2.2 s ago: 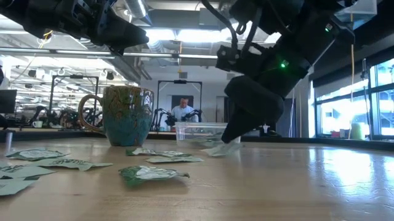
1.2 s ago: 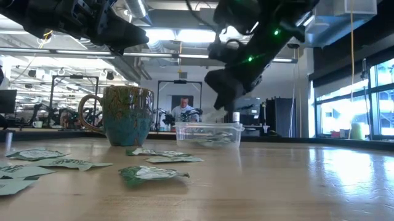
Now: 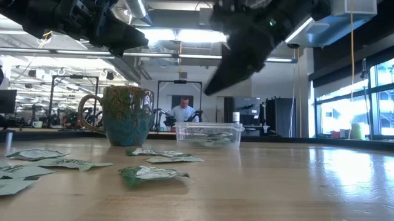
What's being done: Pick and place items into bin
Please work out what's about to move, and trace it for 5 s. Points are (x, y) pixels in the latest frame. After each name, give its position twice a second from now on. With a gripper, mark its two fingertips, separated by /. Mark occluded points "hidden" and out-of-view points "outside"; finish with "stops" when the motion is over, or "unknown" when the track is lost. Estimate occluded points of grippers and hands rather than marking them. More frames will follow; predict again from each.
green tea packet: (171, 154) (171, 154) (171, 154) (171, 154) (171, 154) (171, 154) (169, 153) (169, 152) (177, 147) (195, 137) (209, 130)
robot's right gripper: (206, 96)/(208, 96) (185, 113)/(187, 113) (180, 141)/(182, 140) (180, 141)/(181, 139) (179, 141)/(182, 139) (183, 146)/(187, 144) (183, 146)/(186, 144) (185, 164)/(186, 162) (192, 150)/(192, 150) (210, 100)/(210, 100) (212, 129)/(213, 129)

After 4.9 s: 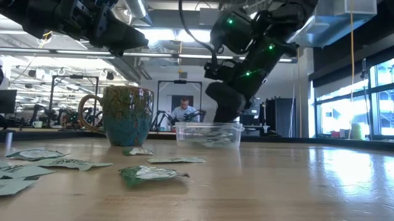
pale green tea packet: (177, 160) (177, 160) (177, 160) (176, 160) (176, 159) (180, 154) (189, 128) (198, 118) (203, 128) (204, 132) (204, 132)
robot's right gripper: (212, 130)/(213, 130) (207, 114)/(212, 114) (200, 100)/(197, 104) (194, 145)/(191, 143) (197, 164)/(195, 161) (198, 164)/(198, 164) (200, 117)/(200, 117) (208, 118)/(208, 118) (212, 122)/(213, 122) (174, 86)/(175, 88) (150, 107)/(152, 108)

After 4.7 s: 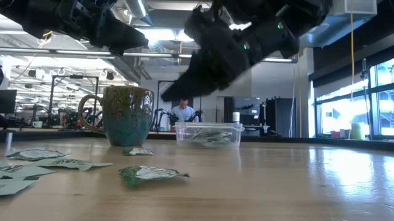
green tea packet: hidden hidden hidden hidden hidden hidden (159, 63) (188, 78) (194, 128) (195, 134) (195, 134)
robot's left gripper: (148, 42)/(145, 38) (147, 41)/(144, 37) (106, 30)/(93, 25) outside outside outside (92, 86)/(91, 85) (203, 73)/(203, 73) (200, 125)/(200, 125) (203, 87)/(203, 87) (110, 95)/(103, 93)
robot's right gripper: (162, 95)/(163, 96) (154, 117)/(155, 118) (211, 84)/(209, 87) (243, 43)/(240, 49) (243, 45)/(240, 51) (244, 48)/(241, 53) (245, 51)/(242, 56) (247, 55)/(244, 60) (248, 58)/(245, 63) (249, 60)/(246, 65) (251, 64)/(248, 68)

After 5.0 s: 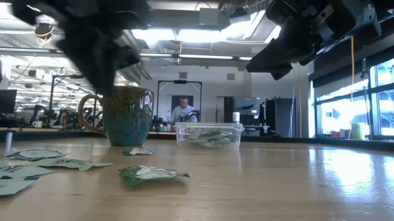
green and white tea packet: (37, 154) (37, 154) (37, 154) (38, 153) (41, 152) (45, 152) (46, 152) (55, 153) (58, 152) stops
robot's left gripper: (110, 95)/(103, 93) (53, 113)/(45, 112) (38, 144)/(28, 144) (32, 153)/(25, 153) (34, 153)/(30, 154) (40, 153)/(40, 153) (45, 153)/(45, 153) (62, 147)/(61, 147) (54, 147)/(52, 147) (72, 127)/(65, 125) (59, 152)/(52, 152)
robot's right gripper: (251, 64)/(248, 68) (251, 64)/(247, 69) (251, 64)/(247, 69) (239, 76)/(241, 78) (239, 80)/(242, 81) stops

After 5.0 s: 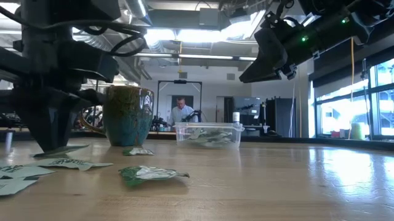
green and white tea packet: (139, 152) (139, 152) (139, 152) (139, 152) (139, 152) (139, 152) (139, 152) (139, 152) (139, 151) (156, 139) (195, 109)
green and white tea packet: (60, 150) (78, 139) (161, 88) (199, 92) (197, 114) (196, 120) (195, 127) (193, 134) stops
robot's left gripper: (59, 152)/(52, 152) (53, 154)/(53, 154) (153, 93)/(153, 93) (193, 93)/(193, 93) (191, 115)/(191, 115) (194, 105)/(195, 105) (142, 109)/(138, 109) (151, 136)/(145, 137) (148, 157)/(143, 158) (147, 156)/(146, 156) (204, 101)/(204, 101)

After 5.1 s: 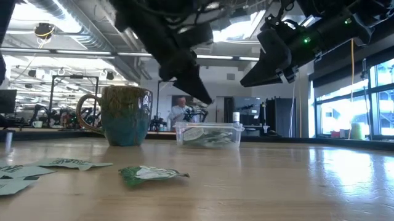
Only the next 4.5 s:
green and white tea packet: (203, 103) (206, 114) (208, 131) stops
pale green tea packet: (69, 164) (69, 164) (69, 164) (69, 164) (69, 164) (69, 164) (76, 163) (86, 161) stops
robot's left gripper: (208, 101)/(208, 101) (209, 109)/(209, 109) (206, 101)/(206, 101) (142, 100)/(136, 99) (112, 132)/(101, 130) (95, 173)/(81, 173) (87, 177)/(87, 177) (104, 150)/(104, 150) (123, 101)/(122, 100) (94, 146)/(80, 146)

